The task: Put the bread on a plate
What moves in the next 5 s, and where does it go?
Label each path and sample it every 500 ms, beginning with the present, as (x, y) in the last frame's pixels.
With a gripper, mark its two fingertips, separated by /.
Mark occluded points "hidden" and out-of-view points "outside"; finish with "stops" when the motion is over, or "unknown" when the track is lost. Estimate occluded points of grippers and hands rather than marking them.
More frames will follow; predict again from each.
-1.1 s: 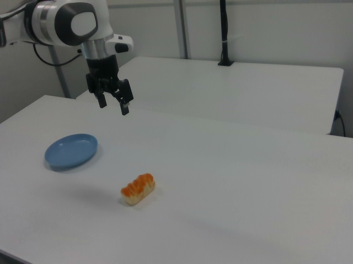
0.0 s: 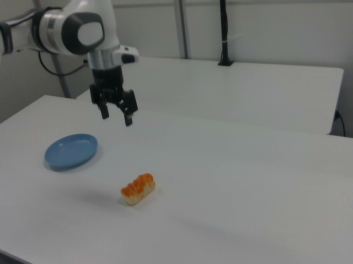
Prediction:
orange-topped bread loaf: (138, 189) (138, 189) (138, 189) (138, 189) (136, 186) (124, 175) (100, 156) (82, 143) (77, 146) (72, 148) (72, 148)
gripper: (129, 125)/(108, 119) (132, 151)/(111, 144) (141, 175)/(121, 167) (146, 194)/(126, 187) (145, 199)/(130, 193) (141, 187)/(133, 183) (112, 150)/(106, 147) (82, 154)/(76, 151) (75, 152)/(66, 146) (71, 148)/(61, 141) (100, 126)/(87, 121)

